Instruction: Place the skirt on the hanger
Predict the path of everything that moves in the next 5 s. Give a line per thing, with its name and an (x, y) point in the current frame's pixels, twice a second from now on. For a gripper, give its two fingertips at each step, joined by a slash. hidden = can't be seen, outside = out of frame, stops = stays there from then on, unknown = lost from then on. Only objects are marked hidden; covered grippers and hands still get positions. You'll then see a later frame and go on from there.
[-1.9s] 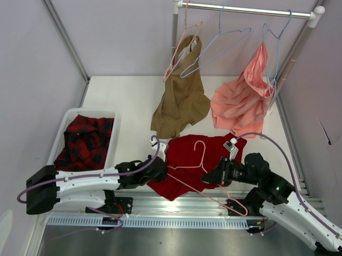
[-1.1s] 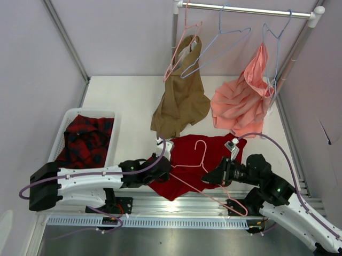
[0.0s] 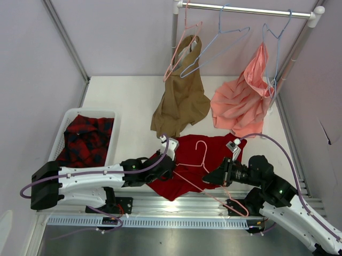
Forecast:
pink wire hanger: (206, 182) (206, 181) (207, 178) (205, 173) (199, 168) (191, 166) (182, 165) (182, 165) (180, 164) (177, 162) (175, 161)
red skirt: (193, 164) (193, 164) (193, 164) (192, 164) (191, 164) (189, 164) (186, 164) (186, 164) (186, 165) (184, 166) (182, 166)
robot's left gripper: (176, 166)/(176, 166) (176, 167)/(176, 167) (173, 163)/(173, 163) (170, 160)/(175, 162) (161, 150)/(169, 151) (163, 145)/(172, 149) (170, 149)/(181, 158) (175, 149)/(184, 155) (181, 152)/(182, 152) (175, 148)/(175, 148) (176, 146)/(176, 146)
robot's right gripper: (202, 178)/(202, 178) (203, 176)/(203, 176) (203, 172)/(203, 172) (205, 168)/(205, 168) (199, 166)/(199, 166) (184, 167)/(184, 167) (179, 165)/(179, 165) (179, 166)/(179, 166) (179, 167)/(179, 167) (185, 159)/(192, 155) (192, 174)/(197, 171)

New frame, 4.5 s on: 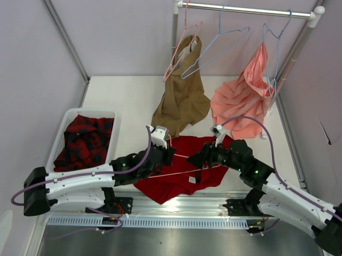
robot's left gripper: (175, 148)/(175, 148) (176, 146)/(176, 146) (177, 145)/(177, 145) (178, 143)/(178, 143) (178, 142)/(178, 142) (179, 144)/(179, 144) stops
robot's right gripper: (187, 159)/(194, 155) (192, 176)/(197, 173) (194, 177)/(200, 175) (201, 177)/(205, 176) (211, 178)/(211, 178) (213, 178)/(213, 178) (209, 173)/(212, 173) (202, 172)/(204, 171) stops

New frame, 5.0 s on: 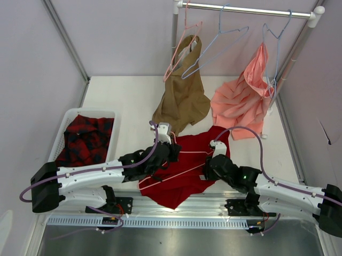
robot's right gripper: (203, 170)/(206, 169) (206, 169)/(206, 169) (211, 167)/(211, 167) (214, 165)/(214, 165) (214, 164)/(214, 164) (207, 170)/(208, 170) (206, 177)/(211, 177) (208, 175)/(212, 176) (207, 173)/(211, 173) (205, 172)/(209, 172) (204, 171)/(208, 172)

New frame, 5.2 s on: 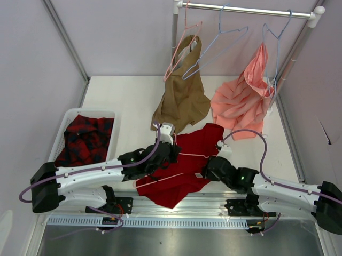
robot's right gripper: (202, 170)/(207, 171) (202, 169)/(207, 170) (206, 171)/(210, 171) (206, 172)/(210, 173) (208, 172)/(209, 172) (209, 170)/(209, 170) (209, 171)/(210, 171) (206, 171)/(210, 172) (207, 169)/(210, 169) (209, 167)/(209, 167) (213, 167)/(213, 167)

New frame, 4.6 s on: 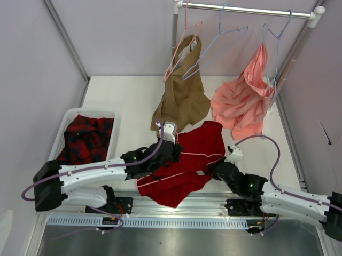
robot's right gripper: (210, 166)/(210, 166) (214, 167)/(214, 167) (218, 164)/(218, 164) (221, 162)/(221, 162) (224, 160)/(224, 160) (213, 162)/(214, 162) (205, 165)/(208, 165) stops

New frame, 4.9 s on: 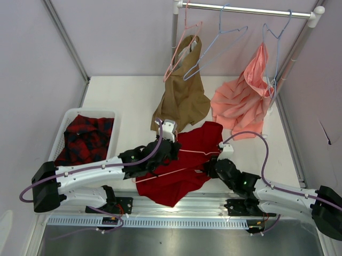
red skirt: (181, 164) (181, 164) (181, 164) (181, 164) (181, 164) (181, 164) (181, 163) (183, 163) (185, 164) (187, 164) (189, 163)
robot's left gripper: (180, 144)/(180, 144) (180, 144)/(180, 144) (179, 143)/(179, 143) (179, 140)/(179, 140) (180, 140)/(180, 140) (180, 141)/(180, 141) (180, 141)/(180, 141) (181, 139)/(181, 139) (175, 138)/(175, 138) (172, 136)/(172, 136) (176, 140)/(176, 140)
robot's right gripper: (205, 165)/(208, 165) (205, 165)/(206, 165) (209, 161)/(209, 161) (213, 159)/(213, 159) (202, 167)/(205, 167) (204, 163)/(210, 162) (205, 162)/(205, 162) (213, 158)/(213, 158) (216, 155)/(216, 155) (228, 143)/(228, 143) (226, 142)/(226, 142)

